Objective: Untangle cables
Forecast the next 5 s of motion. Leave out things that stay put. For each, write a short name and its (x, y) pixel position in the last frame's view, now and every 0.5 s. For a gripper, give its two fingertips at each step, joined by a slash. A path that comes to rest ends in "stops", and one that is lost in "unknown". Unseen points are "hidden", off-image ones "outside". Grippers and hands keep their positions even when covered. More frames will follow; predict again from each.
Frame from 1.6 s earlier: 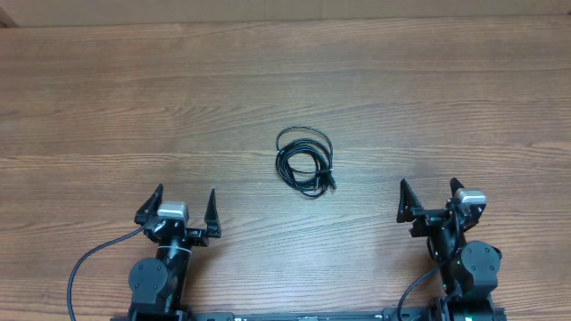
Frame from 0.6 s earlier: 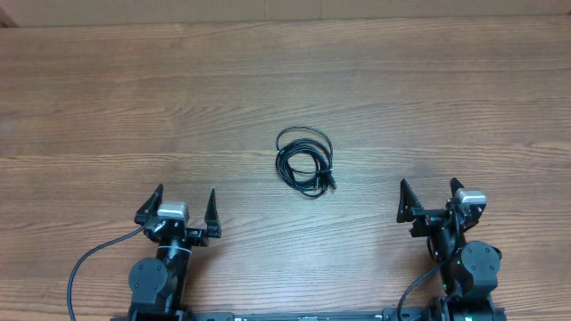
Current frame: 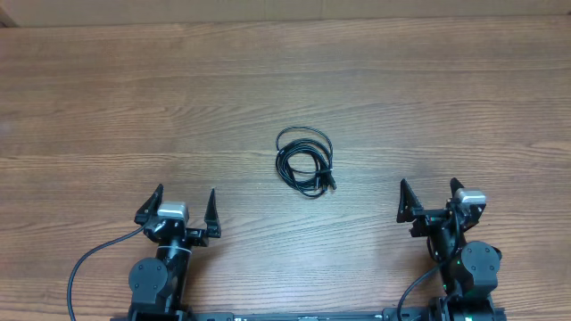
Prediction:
black cable with silver plug: (305, 162) (305, 162) (305, 162) (305, 162) (305, 162) (305, 162) (305, 162) (305, 162) (313, 153) (320, 144) (340, 157)
thin black cable: (305, 166) (305, 166) (305, 166) (305, 166) (305, 166) (305, 166) (305, 166) (305, 166) (312, 157) (319, 148) (339, 159)
black USB cable: (304, 164) (304, 164) (304, 164) (304, 164) (304, 164) (304, 164) (304, 164) (304, 164) (311, 156) (318, 147) (338, 159)
robot's left gripper: (165, 187)/(212, 191) (165, 187)/(212, 191) (163, 193)/(211, 197) (165, 189)/(213, 190) (180, 199)/(225, 195) (202, 133)/(248, 135) (254, 147)/(293, 154) (268, 157)/(286, 160) (282, 164)/(282, 164) (314, 140)/(314, 140) (347, 142)/(347, 142)
robot's right gripper: (405, 182)/(450, 180) (405, 181)/(450, 180) (407, 182)/(450, 183) (409, 178)/(454, 184) (402, 168)/(446, 173) (400, 168)/(443, 174) (398, 169)/(440, 174) (398, 169)/(440, 174) (398, 169)/(440, 174) (376, 168)/(413, 170) (349, 163)/(382, 161)

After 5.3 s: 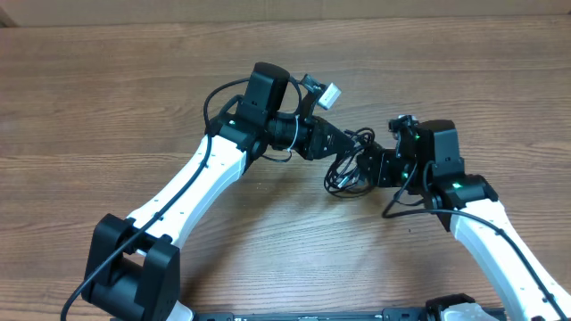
black cable with silver plug: (352, 164) (341, 170) (317, 169) (325, 169) (302, 169) (302, 169) (302, 169) (302, 169) (306, 171) (303, 98) (294, 123)
thin black cable: (351, 166) (337, 169) (314, 169) (321, 172) (298, 168) (298, 168) (298, 168) (298, 168) (303, 169) (302, 96) (293, 124)
black USB cable: (350, 166) (335, 168) (309, 165) (320, 171) (295, 166) (295, 166) (295, 166) (295, 166) (301, 167) (302, 93) (292, 122)
robot's left gripper: (352, 144)/(352, 144) (302, 150)/(302, 150) (296, 134)/(296, 134) (323, 128)/(323, 128) (228, 118)/(273, 119) (262, 142)/(296, 151) (258, 159)/(282, 167) (264, 158)/(281, 163) (281, 158)/(281, 158) (298, 80)/(298, 80) (297, 110)/(297, 110)
robot's right gripper: (362, 159)/(373, 159) (384, 162)/(384, 162) (387, 154)/(407, 159) (354, 157)/(390, 160) (354, 165)/(390, 170) stops

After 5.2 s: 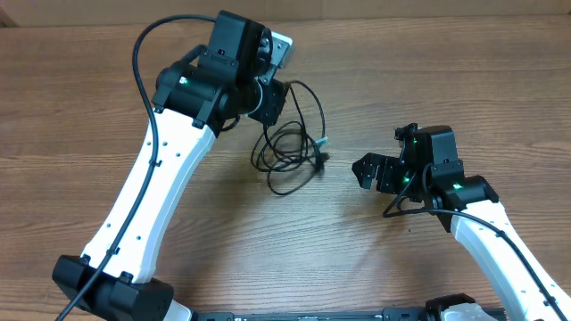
black cable with silver plug: (290, 144) (279, 148) (269, 152) (262, 154) stops
thin black cable: (289, 147) (278, 151) (266, 155) (260, 157) stops
black USB cable: (287, 146) (278, 149) (269, 152) (264, 153) stops
robot's left gripper: (277, 97)/(277, 97) (318, 58)/(318, 58) (235, 102)/(279, 113) (237, 118)/(269, 124) (266, 140)/(294, 147) (246, 139)/(279, 143) (177, 143)/(212, 129) (162, 150)/(201, 135) (170, 176)/(208, 163) (174, 173)/(211, 160) (176, 173)/(213, 160)
robot's right gripper: (356, 168)/(392, 173) (356, 169)/(392, 174) (357, 168)/(394, 174) (357, 168)/(394, 174) (357, 168)/(394, 174) (352, 164)/(387, 170) (336, 137)/(381, 137) (280, 124)/(321, 118) (277, 142)/(306, 144) (275, 155)/(294, 157) (284, 159)/(289, 160)

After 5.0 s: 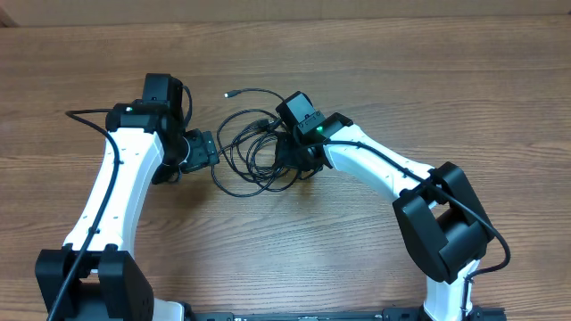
black cable with silver plug: (262, 154) (270, 160) (301, 131) (324, 108) (333, 104) (335, 106) (336, 108) (357, 110) (406, 111) (428, 123) (500, 143)
thin black cable: (260, 157) (264, 159) (289, 146) (306, 139) (311, 141) (312, 142) (312, 141) (294, 139) (249, 138) (244, 144) (217, 147)
black USB cable: (264, 153) (268, 154) (283, 139) (293, 132) (296, 134) (297, 135) (296, 134) (280, 133) (241, 130) (236, 135) (216, 147)
robot's left gripper: (176, 173)/(213, 160) (176, 172)/(214, 159) (209, 153)/(250, 146) (226, 148)/(265, 141) (263, 161)/(294, 141) (285, 151)/(308, 122) (291, 137)/(303, 124) (292, 127)/(293, 127) (206, 128)/(206, 128) (187, 140)/(187, 140) (156, 142)/(156, 142)
robot's right gripper: (284, 159)/(289, 160) (308, 169)/(308, 169) (339, 87)/(339, 87) (365, 54)/(365, 54) (389, 49)/(389, 49) (391, 53)/(391, 53) (392, 58)/(392, 58) (407, 65)/(407, 65) outside outside outside

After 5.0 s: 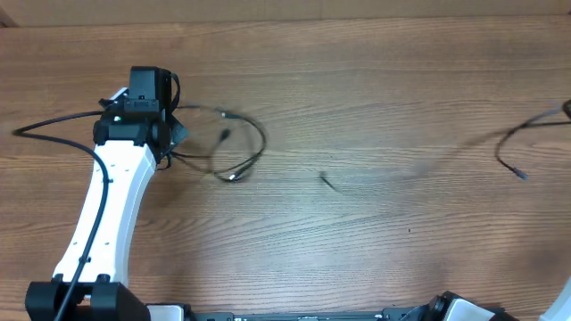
black cable with silver plug: (500, 143) (497, 159) (510, 167) (549, 160) (534, 160) (527, 160) (526, 146) (526, 132) stops
thin black cable: (217, 147) (232, 153) (240, 157) (239, 159) (239, 159) (244, 152) (259, 145) (281, 151) (295, 156) (304, 155) (310, 155)
black USB cable: (216, 147) (229, 155) (237, 161) (236, 161) (236, 161) (239, 157) (252, 153) (282, 156) (297, 159) stops
robot's left gripper: (156, 142)/(156, 142) (214, 127)/(214, 127) (251, 138)/(251, 138) (250, 143)/(250, 143) (249, 144)/(249, 144) (253, 136)/(253, 136) (288, 111)/(288, 111) (265, 131)/(296, 139) (210, 142)/(247, 137) (210, 146)/(247, 141) (197, 148)/(234, 139)
robot's right gripper: outside outside outside outside outside (566, 127)/outside (512, 111)/(544, 145) (443, 105)/(481, 124) (377, 126)/(417, 130) (362, 126)/(402, 134) (353, 158)/(390, 169)

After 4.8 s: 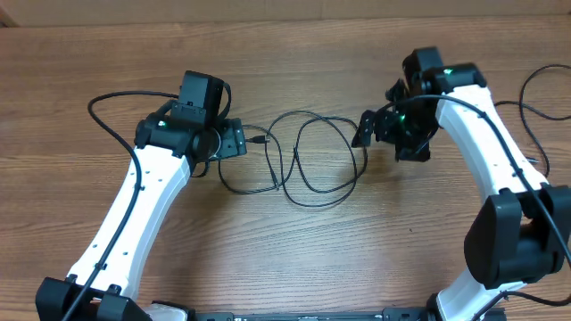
thin black cable: (310, 155) (310, 155) (310, 155) (310, 155) (307, 147) (348, 127) (476, 106) (536, 123) (528, 134) (526, 138) (522, 147)
robot's left gripper: (201, 148)/(237, 140) (197, 148)/(234, 139) (197, 149)/(234, 139) (190, 149)/(227, 138) (190, 150)/(227, 138) stops
robot's right gripper: (355, 145)/(394, 156) (346, 176)/(381, 191) (322, 188)/(347, 204) (324, 197)/(344, 212) (338, 201)/(338, 201) (372, 110)/(372, 110) outside outside outside outside (500, 88)/(538, 119)

